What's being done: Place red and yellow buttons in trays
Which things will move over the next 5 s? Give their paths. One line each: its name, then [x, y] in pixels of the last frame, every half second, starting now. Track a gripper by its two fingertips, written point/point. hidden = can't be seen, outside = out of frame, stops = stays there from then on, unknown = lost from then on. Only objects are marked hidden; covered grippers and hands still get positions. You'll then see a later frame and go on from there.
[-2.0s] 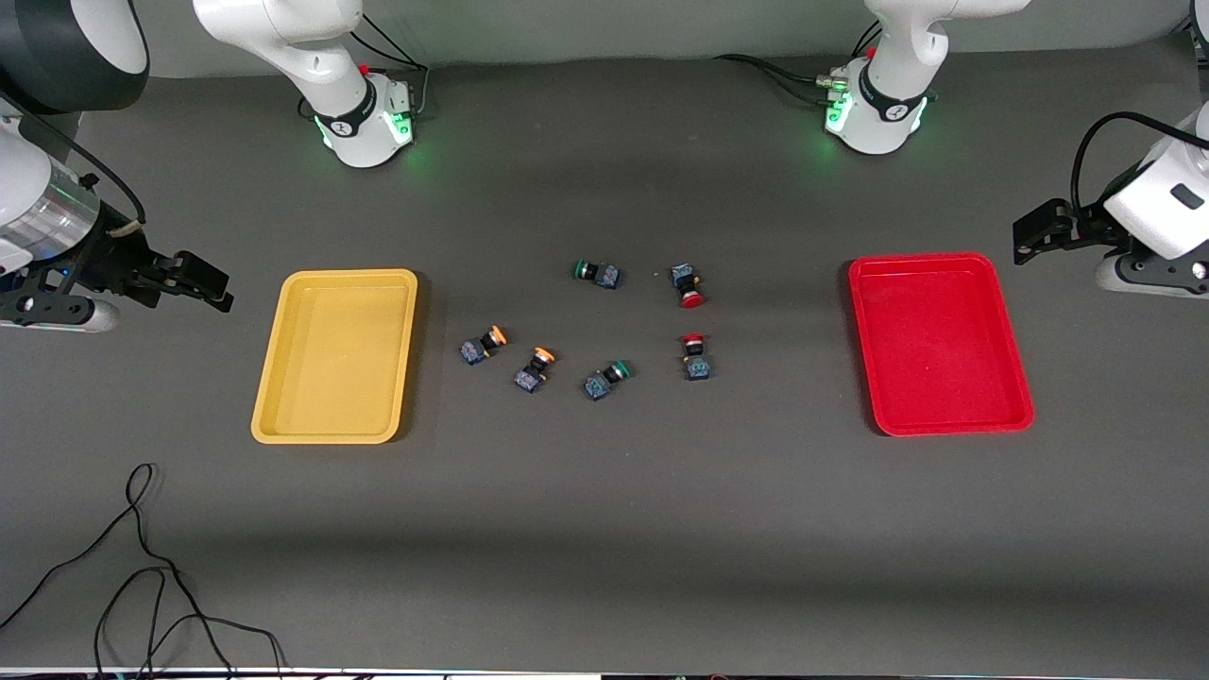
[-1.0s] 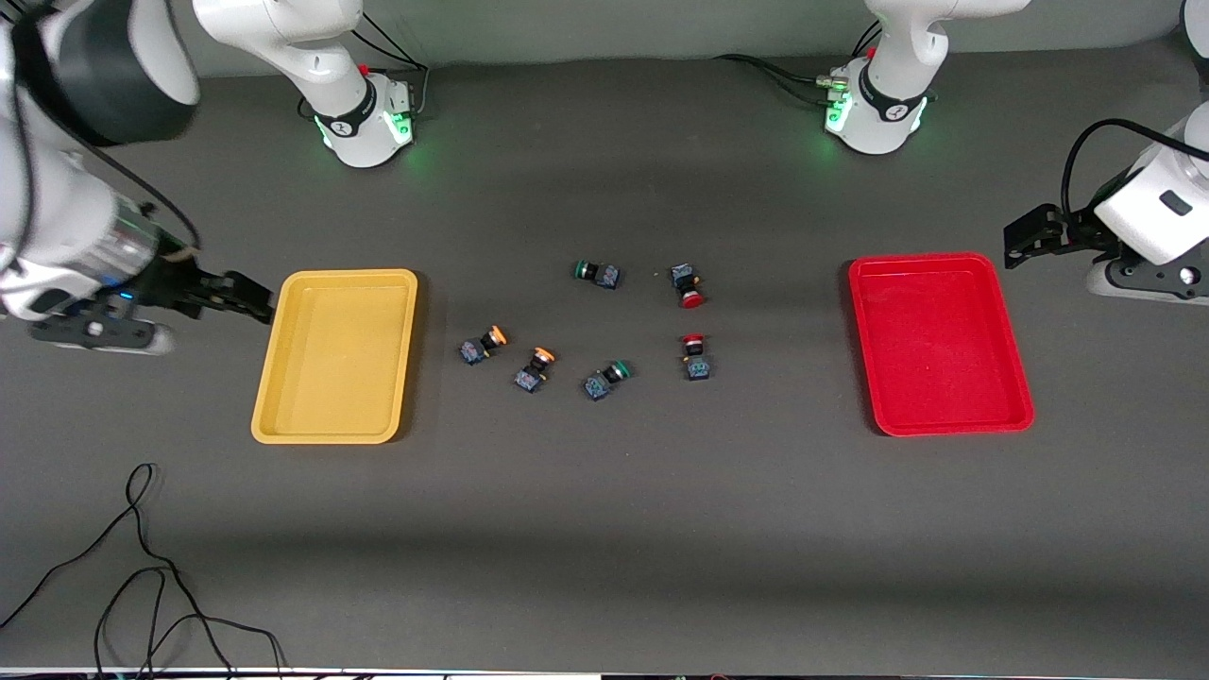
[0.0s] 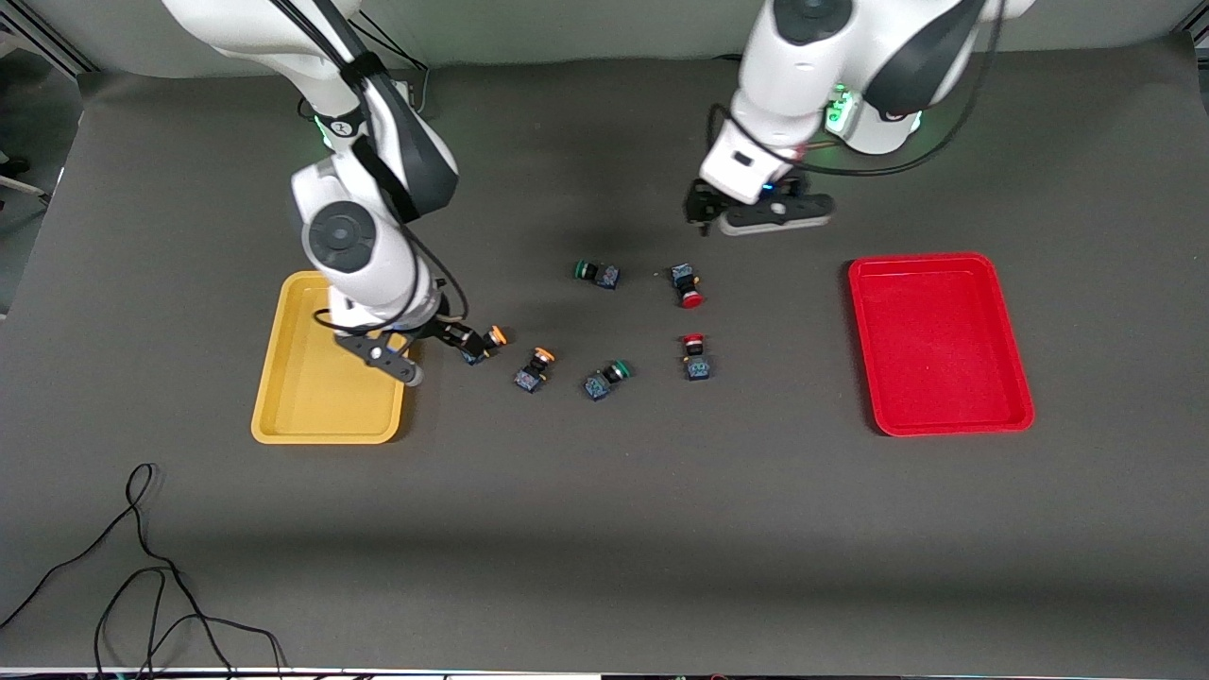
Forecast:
yellow-capped push button: [484, 346] [484, 346] [484, 346] [455, 344] [403, 340] [350, 337] stops
yellow-capped push button: [535, 368] [535, 368] [535, 368] [535, 368] [535, 368] [535, 368] [535, 368] [535, 368] [535, 368] [535, 368] [494, 372]
red-capped push button: [686, 285] hidden hidden hidden hidden hidden [905, 268] [923, 299] [923, 320] [915, 334] [912, 338]
robot's left gripper: [705, 233]/[766, 225] [670, 259]/[724, 248] [671, 294]/[719, 284] [674, 295]/[709, 289] [683, 298]/[699, 295] [694, 297]/[712, 294] [850, 278]/[871, 278] [935, 317]/[954, 319] [915, 336]/[935, 339] [949, 330]/[1009, 335] [856, 328]/[920, 328]
robot's right gripper: [424, 324]/[470, 350] [466, 315]/[504, 341] [457, 333]/[494, 360] [464, 341]/[490, 359] [446, 350]/[466, 363] [335, 341]/[358, 352] [321, 325]/[347, 336] [314, 344]/[359, 367] [444, 393]/[492, 414] [498, 382]/[544, 400] [502, 374]/[542, 390]

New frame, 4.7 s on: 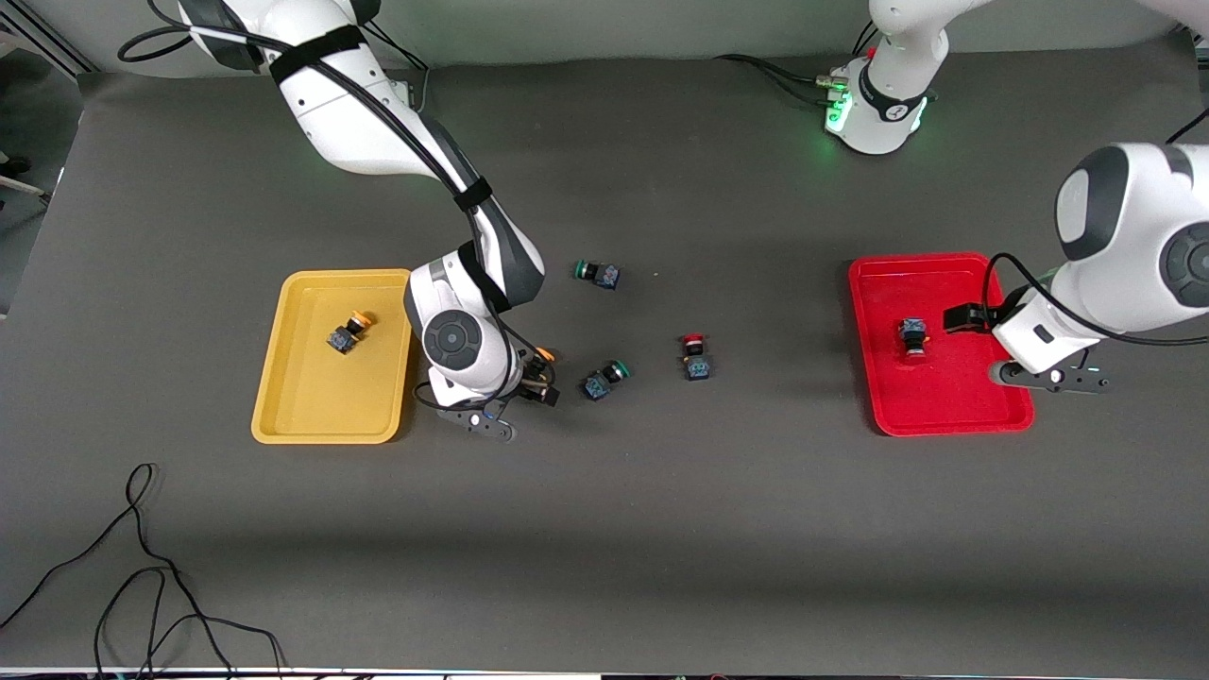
yellow-capped push button: [535, 368] [476, 373] [417, 378] [358, 383] [370, 391] stops
red-capped push button: [695, 357] hidden hidden hidden hidden hidden hidden hidden hidden [980, 365] [980, 365]
robot's left gripper: [952, 329]/[1015, 334] [797, 325]/[860, 324] [676, 327]/[731, 327] [672, 353]/[721, 353] [678, 352]/[715, 352] [687, 359]/[703, 358] [774, 344]/[794, 342] [966, 337]/[987, 338] [991, 352]/[1010, 353] [1000, 338]/[1058, 344] [1061, 293]/[1137, 299]
robot's right gripper: [498, 380]/[542, 398] [511, 375]/[541, 387] [435, 380]/[456, 388] [340, 389]/[361, 397] [276, 380]/[325, 400] [159, 296]/[216, 312] [125, 274]/[188, 286] [134, 281]/[198, 292] [129, 284]/[195, 295] [104, 269]/[174, 276] [109, 266]/[177, 272]

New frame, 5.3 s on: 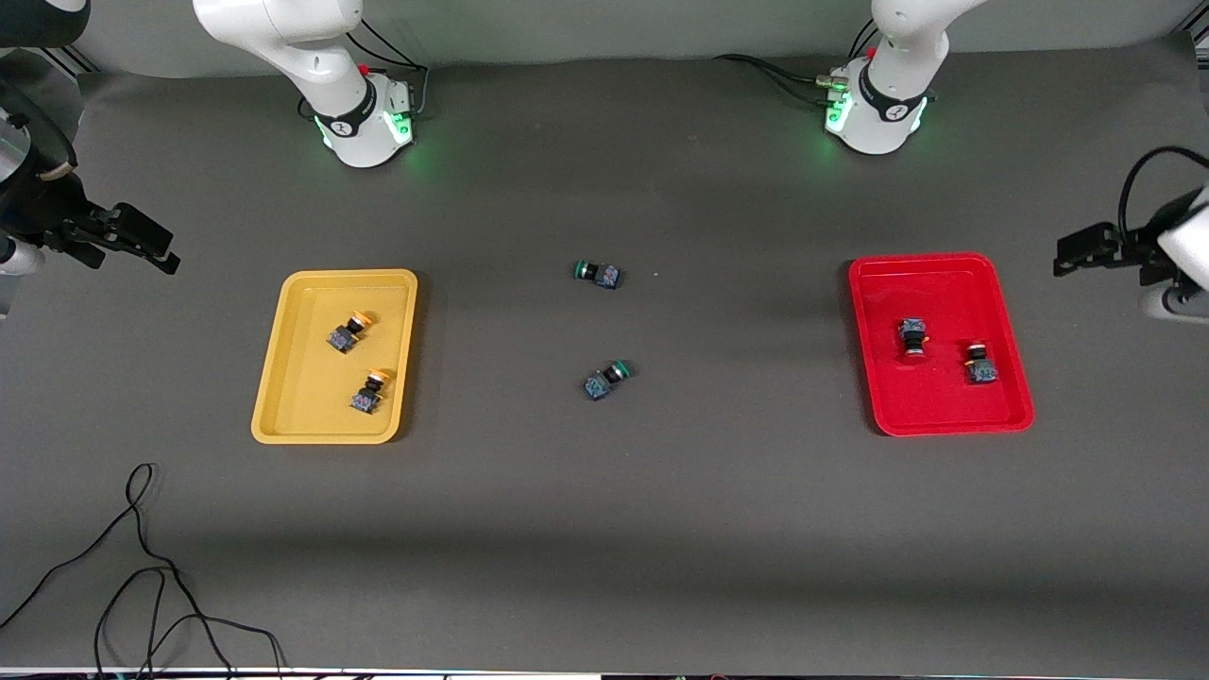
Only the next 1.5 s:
robot's left gripper: [1060, 268]/[1141, 276] [1024, 254]/[1108, 263] stops
robot's right gripper: [104, 263]/[173, 268] [109, 267]/[178, 271] [119, 276]/[187, 281] [126, 288]/[194, 292]

